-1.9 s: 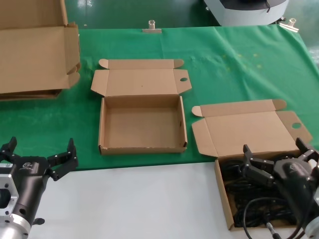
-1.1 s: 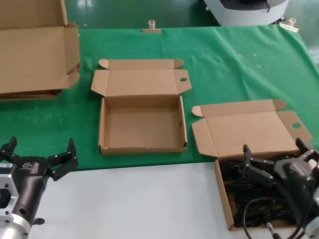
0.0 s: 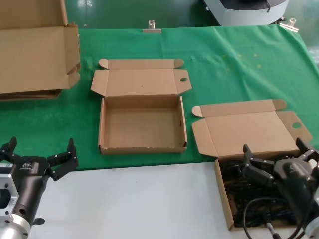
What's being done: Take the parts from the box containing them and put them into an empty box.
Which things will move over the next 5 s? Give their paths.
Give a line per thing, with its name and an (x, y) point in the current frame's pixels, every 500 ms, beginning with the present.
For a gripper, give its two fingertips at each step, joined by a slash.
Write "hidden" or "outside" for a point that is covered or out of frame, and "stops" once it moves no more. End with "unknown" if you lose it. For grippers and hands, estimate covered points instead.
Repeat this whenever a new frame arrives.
robot's left gripper: (23, 147)/(77, 149) (26, 146)/(75, 148) (33, 143)/(70, 145) (44, 141)/(62, 142) (50, 140)/(56, 141) stops
robot's right gripper: (250, 146)/(301, 140) (250, 145)/(301, 139) (253, 141)/(306, 133) (259, 128)/(313, 115) (259, 144)/(307, 117) (269, 170)/(298, 126) (279, 205)/(287, 155) (272, 204)/(275, 157) (272, 196)/(274, 150) (269, 189)/(272, 155) (267, 182)/(269, 164)

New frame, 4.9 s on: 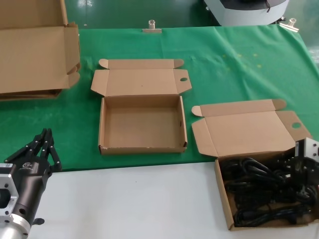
bundled black power cable: (276, 178) (273, 174) (264, 152) (247, 131) (202, 113) (164, 112) (148, 112) (135, 115) (138, 120) (132, 121) (132, 121)
robot's right gripper: (267, 183)/(269, 163) (270, 176)/(270, 166) (270, 162)/(271, 155) (245, 130)/(246, 122) (198, 113)/(199, 105) (158, 112)/(158, 104) (135, 113)/(135, 105) (133, 118)/(133, 110) (136, 124)/(136, 116) (139, 125)/(140, 109) (141, 111)/(145, 81)

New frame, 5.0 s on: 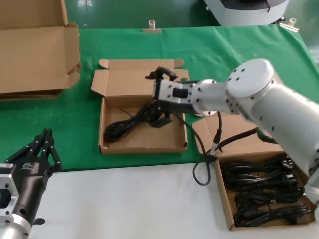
robot's left gripper: (51, 140)/(56, 141) (51, 140)/(56, 141) (51, 140)/(56, 141) (48, 141)/(58, 141) (41, 141)/(64, 142) (29, 144)/(73, 146) (24, 146)/(76, 148) stops
robot's right gripper: (141, 111)/(145, 81) (165, 95)/(181, 52) (201, 93)/(229, 48) (196, 97)/(228, 54) (191, 103)/(228, 66) (197, 110)/(240, 81) (213, 121)/(261, 101) (238, 138)/(288, 129) (248, 146)/(298, 139) stops

